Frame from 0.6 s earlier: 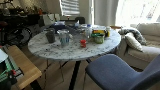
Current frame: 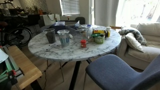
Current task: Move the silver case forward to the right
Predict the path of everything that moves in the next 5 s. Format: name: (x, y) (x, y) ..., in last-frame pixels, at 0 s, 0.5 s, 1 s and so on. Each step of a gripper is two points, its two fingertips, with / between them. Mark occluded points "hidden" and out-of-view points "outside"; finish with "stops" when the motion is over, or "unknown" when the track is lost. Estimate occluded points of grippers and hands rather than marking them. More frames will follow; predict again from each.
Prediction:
clear plastic bin: (75, 34) (75, 34) (75, 34) (75, 34) (75, 34) (75, 34) (75, 34) (75, 34) (74, 32) (74, 27) (75, 15)
gripper: outside outside outside (64, 11)/(59, 11) (74, 23)/(69, 22) (81, 27)/(76, 26) (85, 30)/(81, 29) (85, 32)/(83, 31) (84, 31)/(84, 31) (82, 23)/(81, 22) (76, 9)/(76, 9)

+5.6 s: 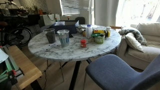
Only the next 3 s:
clear plastic bin: (76, 1) (79, 1) (84, 8) (90, 15) (98, 19) (101, 23) (102, 25)
gripper: outside outside (90, 6)/(90, 6) (93, 13)/(93, 13) (99, 17)/(99, 16) (102, 22)/(102, 22) (103, 22)/(103, 21)

